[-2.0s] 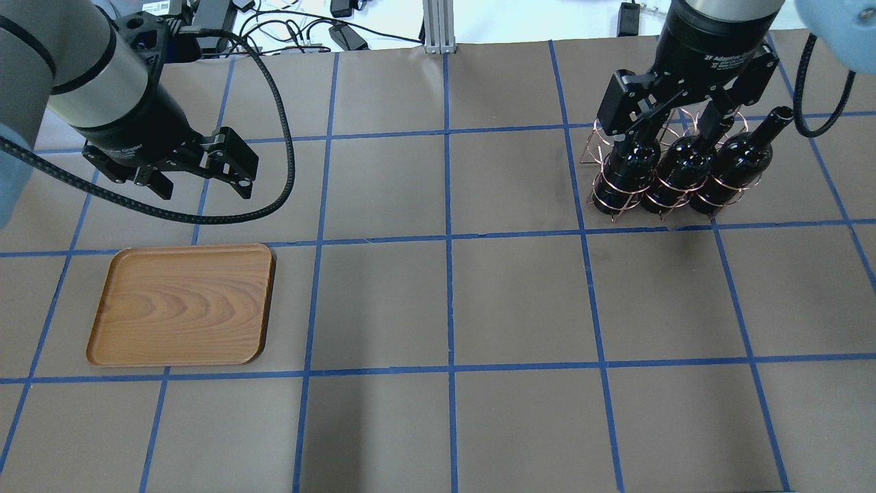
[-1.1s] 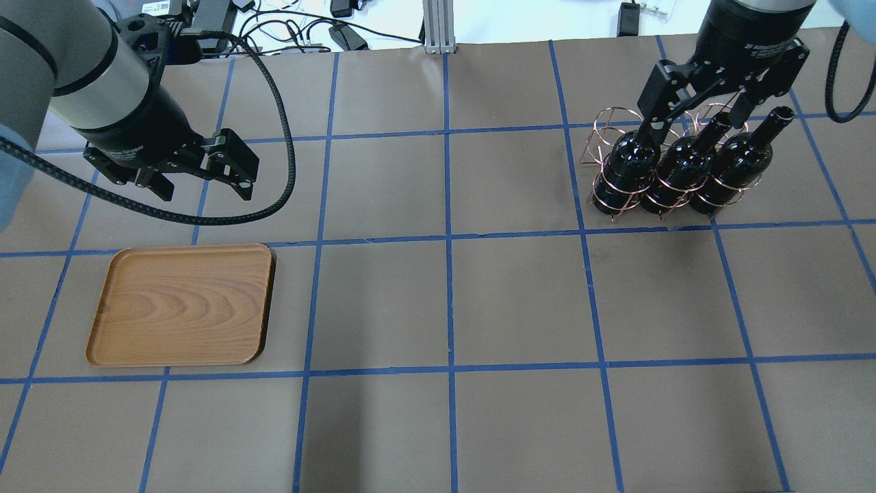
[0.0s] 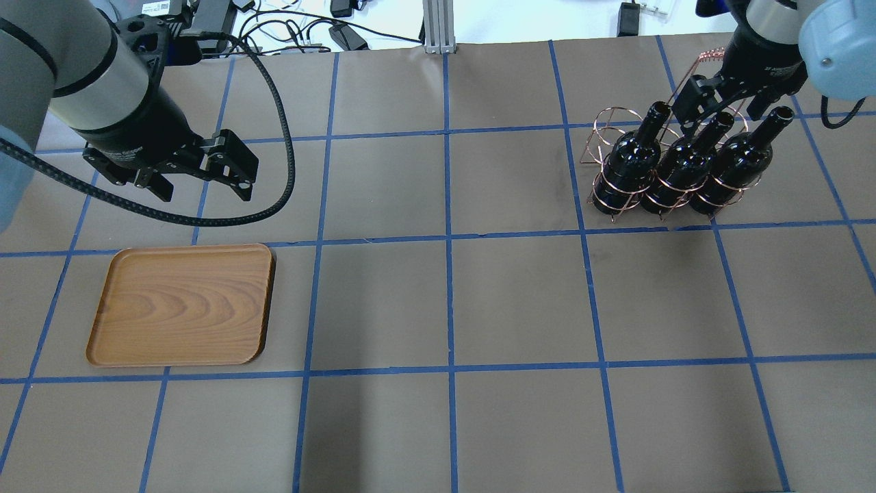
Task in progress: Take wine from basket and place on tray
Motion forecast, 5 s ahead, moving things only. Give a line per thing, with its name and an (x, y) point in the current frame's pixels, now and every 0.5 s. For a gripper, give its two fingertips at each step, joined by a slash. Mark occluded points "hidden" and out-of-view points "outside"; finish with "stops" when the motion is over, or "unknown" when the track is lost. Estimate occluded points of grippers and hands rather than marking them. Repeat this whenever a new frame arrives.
dark wine bottle: (686, 167) (686, 167) (686, 167) (686, 167) (692, 159) (708, 136) (707, 122) (602, 166) (497, 210) (409, 246) (393, 256)
robot's left gripper: (173, 194)/(246, 194) (173, 195)/(246, 194) (173, 195)/(246, 194) (172, 195)/(245, 194) (171, 195)/(244, 195) (171, 195)/(244, 195) (170, 194)/(243, 194) (162, 186)/(235, 184) (131, 178)/(206, 172) (93, 181)/(168, 170) (70, 192)/(148, 183)
robot's right gripper: (688, 131)/(750, 115) (685, 141)/(738, 127) (685, 133)/(736, 119) (690, 135)/(734, 123) (699, 134)/(719, 129) (708, 115)/(729, 109) (755, 62)/(782, 56) (668, 103)/(699, 99) (479, 176)/(507, 176) (395, 213)/(419, 213) (377, 229)/(399, 228)

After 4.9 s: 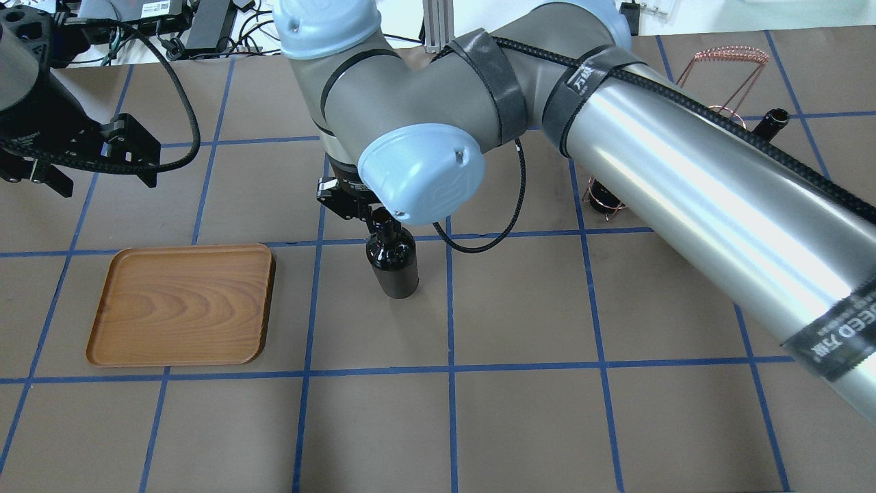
robot's left gripper: (73, 189)/(151, 180) (67, 202)/(146, 194) (71, 204)/(149, 196) (77, 204)/(155, 197) (120, 200)/(193, 192) (196, 204)/(268, 201) (270, 207)/(339, 207) (341, 209)/(405, 212) (370, 220)/(430, 224) (375, 231)/(427, 236) (378, 238)/(422, 241)
robot's right gripper: (377, 228)/(400, 227) (383, 229)/(405, 228) (389, 234)/(411, 233) (363, 210)/(416, 208) (383, 170)/(451, 165) (492, 129)/(563, 116) (560, 109)/(630, 93) (595, 110)/(667, 95) (597, 120)/(669, 105) (598, 126)/(669, 111) (599, 138)/(670, 123)

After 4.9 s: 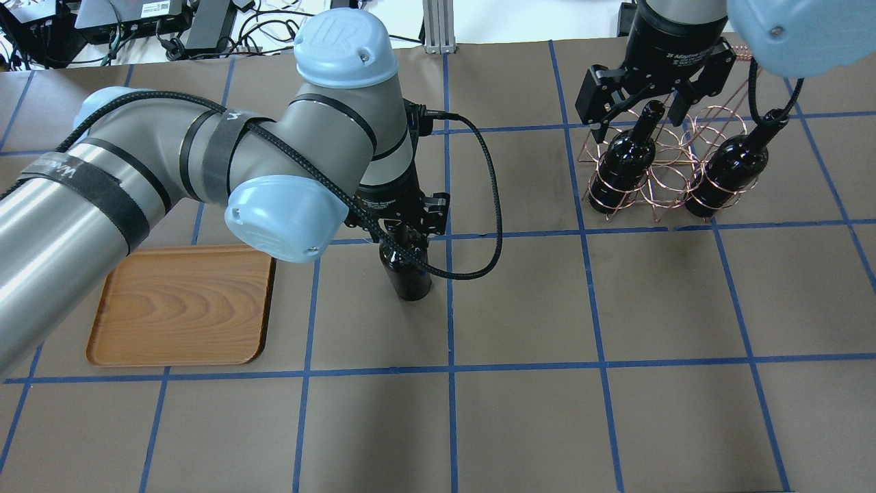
dark wine bottle: (405, 260) (409, 260) (395, 253) (315, 227) (216, 200) (149, 236) (135, 262) (136, 271) (140, 278) (144, 284) (144, 285)
robot's left gripper: (377, 236)/(424, 240) (390, 242)/(411, 244) (384, 238)/(405, 240) (320, 203)/(342, 206) (181, 173)/(204, 174) (100, 208)/(123, 208) (77, 240)/(98, 239) (80, 250)/(100, 249) (86, 253)/(105, 252) (78, 250)/(106, 249) (41, 233)/(104, 229)

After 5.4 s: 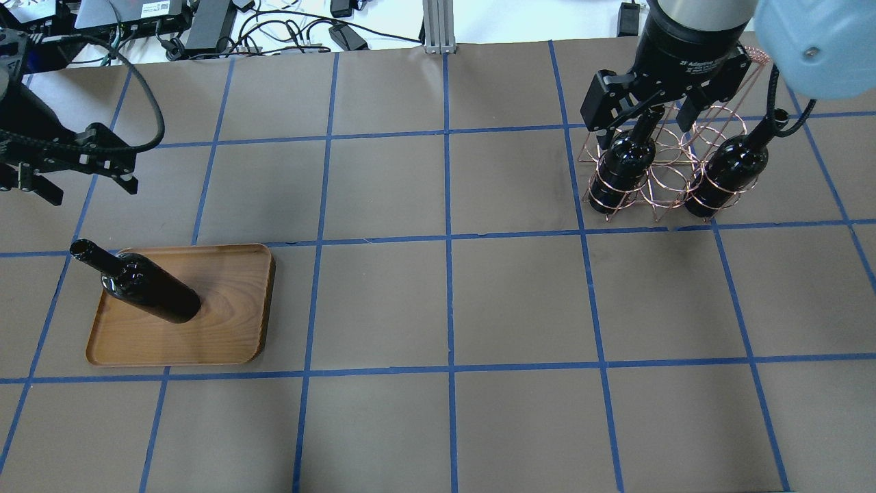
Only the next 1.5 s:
robot's left gripper: (62, 198)/(132, 188) (139, 175)/(212, 166) (174, 174)/(246, 169) (178, 185)/(250, 179)

